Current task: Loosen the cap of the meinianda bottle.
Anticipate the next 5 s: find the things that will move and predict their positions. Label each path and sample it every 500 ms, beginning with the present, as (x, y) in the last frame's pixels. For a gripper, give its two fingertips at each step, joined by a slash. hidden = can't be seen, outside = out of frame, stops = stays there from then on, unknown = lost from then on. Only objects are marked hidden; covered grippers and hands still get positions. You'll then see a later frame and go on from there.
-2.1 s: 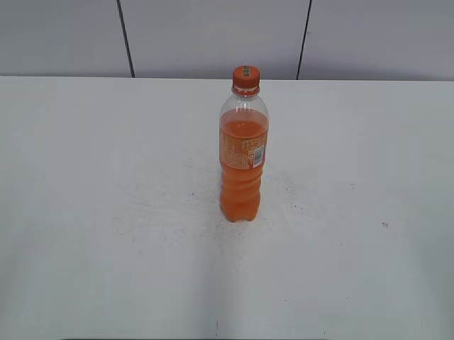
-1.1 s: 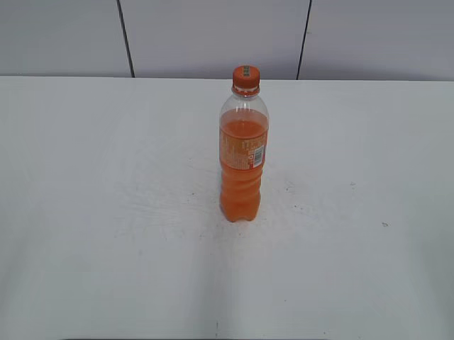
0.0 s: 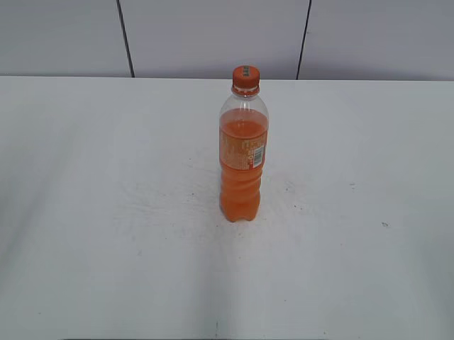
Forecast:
robot's left gripper: outside outside/(34, 29) (104, 104)/(123, 132) (150, 129)/(159, 165) (217, 144)/(221, 177) (255, 157)/(258, 186) (261, 157)/(264, 178) stops

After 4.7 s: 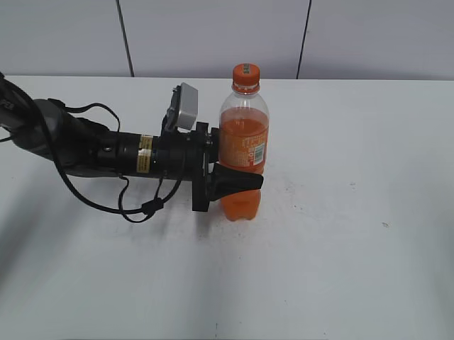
robot's right gripper: outside outside outside outside/(350, 10) (234, 37)/(279, 47) (226, 54)/(271, 63) (223, 65)/(263, 73) (225, 68)/(260, 75) (231, 73)/(251, 71) (233, 80)/(239, 66) (237, 77)/(240, 62)

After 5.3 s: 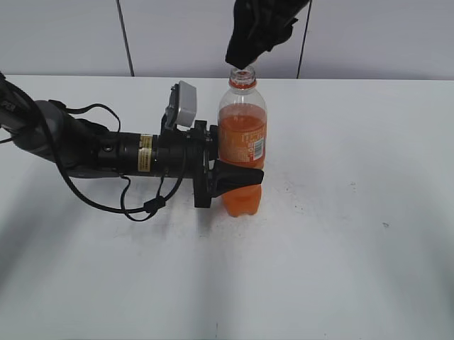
orange bottle cap: (242, 57) (341, 75) (416, 127) (420, 180) (404, 199) (398, 205) stops
robot's left gripper: (260, 152)/(265, 171) (260, 152)/(265, 171) (260, 152)/(265, 171) (260, 152)/(265, 171) (260, 152)/(265, 171) (260, 152)/(265, 171) (260, 148)/(266, 177) (264, 101)/(271, 133) (266, 15)/(275, 53) outside outside/(94, 4)
robot's right gripper: (238, 61)/(242, 45) (310, 33)/(326, 25) (410, 141)/(427, 140) (405, 176)/(422, 176) (396, 202)/(415, 204) (386, 198)/(419, 201) (386, 163)/(418, 168) (400, 125)/(435, 131) (431, 70)/outside (447, 63)/outside (453, 83)/outside

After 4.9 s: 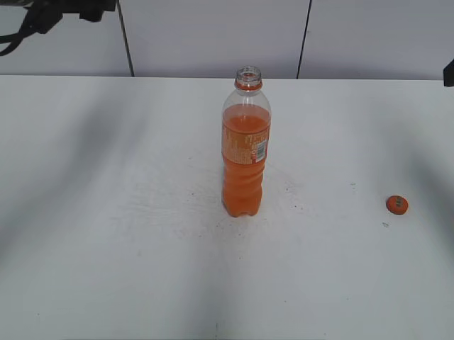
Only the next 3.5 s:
robot's left gripper: outside (35, 87)/(81, 93) outside/(1, 152) outside outside stops
robot's right gripper: (451, 80)/outside outside outside outside outside outside stops

